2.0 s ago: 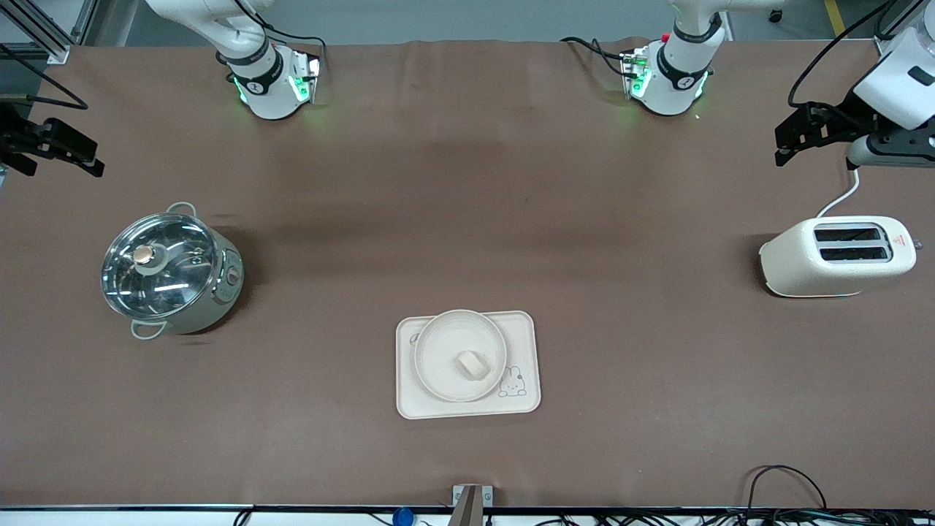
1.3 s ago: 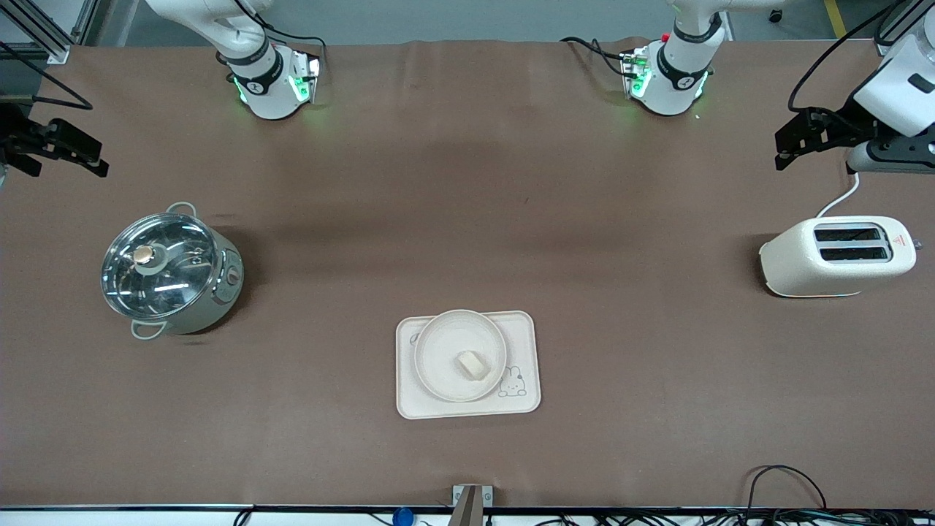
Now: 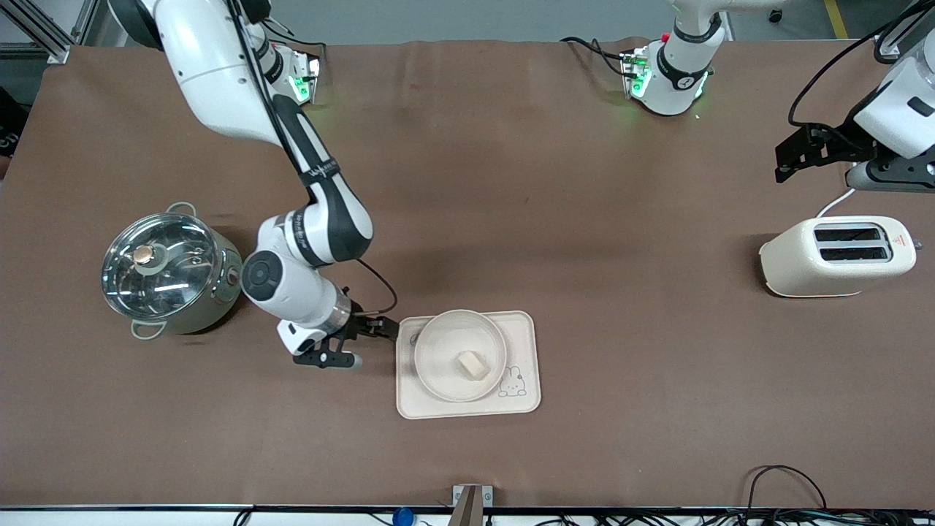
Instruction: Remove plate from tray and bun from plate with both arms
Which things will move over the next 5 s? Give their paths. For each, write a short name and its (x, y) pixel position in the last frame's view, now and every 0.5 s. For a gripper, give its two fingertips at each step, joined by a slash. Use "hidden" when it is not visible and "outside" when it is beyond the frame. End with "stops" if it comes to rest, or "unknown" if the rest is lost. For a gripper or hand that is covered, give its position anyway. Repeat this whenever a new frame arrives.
round cream plate: (460, 355) (460, 355) (460, 355) (460, 355) (461, 358) (462, 358) (447, 319) (452, 259) stops
small pale bun: (472, 365) (472, 365) (472, 365) (472, 365) (473, 366) (473, 367) (460, 331) (465, 271) stops
robot's left gripper: (781, 177)/(846, 180) (781, 177)/(846, 180) (781, 177)/(846, 180) (781, 177)/(846, 180) (781, 177)/(846, 180) (781, 177)/(846, 180) (781, 177)/(846, 180) (781, 177)/(846, 180) (781, 177)/(846, 180) (780, 177)/(845, 180) (673, 226)/(729, 221)
robot's right gripper: (357, 337)/(394, 338) (389, 350)/(424, 353) (406, 344)/(441, 349) (408, 345)/(438, 350) (420, 350)/(424, 351) (420, 354)/(422, 354) (405, 317)/(407, 317) (411, 255)/(413, 255) (418, 257)/(420, 257) (417, 263)/(422, 263) (402, 268)/(431, 267)

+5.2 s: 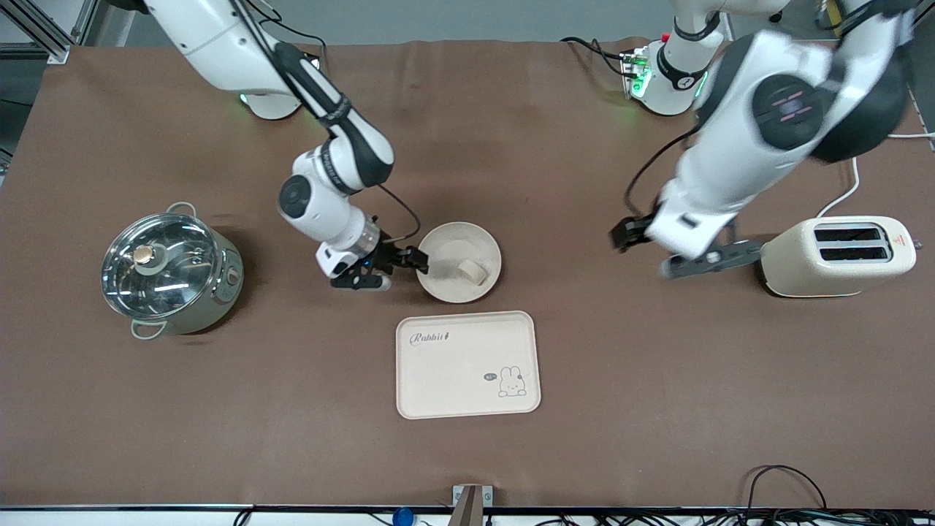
small pale bun: (472, 272) (472, 272) hidden hidden hidden hidden hidden (652, 331) (660, 333) stops
robot's left gripper: (622, 247)/(673, 237) (503, 280)/(543, 259) (462, 291)/(493, 267) (457, 285)/(484, 260) (456, 281)/(476, 262) (469, 278)/(477, 270) (552, 315)/(559, 305) (649, 340)/(657, 330) (652, 350)/(672, 325) (701, 351)/(740, 324) (789, 264)/(851, 254)
robot's right gripper: (391, 271)/(424, 271) (283, 272)/(322, 270) (149, 217)/(198, 213) (92, 175)/(149, 172) (60, 170)/(121, 169) (30, 174)/(92, 175) (35, 178)/(97, 177) (35, 178)/(97, 177) (32, 184)/(94, 184) (39, 182)/(99, 181) (40, 179)/(101, 174)

